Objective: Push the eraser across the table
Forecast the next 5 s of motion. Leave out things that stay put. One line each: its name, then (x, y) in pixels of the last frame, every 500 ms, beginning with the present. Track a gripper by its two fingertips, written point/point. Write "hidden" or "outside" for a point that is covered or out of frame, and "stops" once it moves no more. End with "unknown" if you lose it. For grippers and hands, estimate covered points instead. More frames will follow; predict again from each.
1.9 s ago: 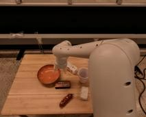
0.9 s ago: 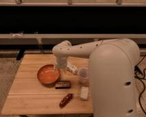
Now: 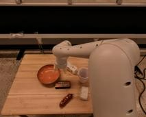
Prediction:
robot's right gripper: (53, 72)/(66, 73) (53, 72)/(66, 73) (53, 72)/(66, 73) (57, 75)/(69, 75) (64, 78)/(70, 78) (69, 80)/(70, 80) (72, 83)/(73, 83) (72, 85)/(73, 85) (71, 85)/(72, 85) (71, 85)/(71, 85) (70, 84)/(71, 84)

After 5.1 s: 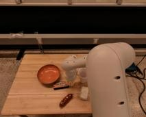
whiteboard eraser: (61, 86) (56, 86) (53, 87) (51, 88) (48, 89) (46, 90) (43, 91) stops
robot's right gripper: (70, 84)/(71, 84) (65, 83)/(66, 83) (62, 83)/(63, 83) (58, 85)/(59, 84) (54, 86)/(55, 85) (50, 87)/(51, 86) (46, 87)/(47, 87) (42, 88)/(43, 88) (46, 88)/(47, 88) (50, 87)/(51, 86) (53, 86)/(54, 86)

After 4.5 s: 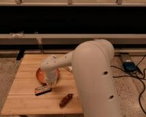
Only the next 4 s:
whiteboard eraser: (43, 90) (42, 91) (42, 91) (41, 91) (38, 91) (34, 92) (30, 93) (27, 94) (26, 94)
robot's right gripper: (50, 87)/(51, 86) (53, 86)/(54, 86) (52, 87)/(53, 87) (49, 88)/(50, 88) (46, 89)/(47, 89) (42, 90)/(43, 89) (39, 91)/(40, 90) (34, 92)/(35, 91) (31, 92)/(32, 91)

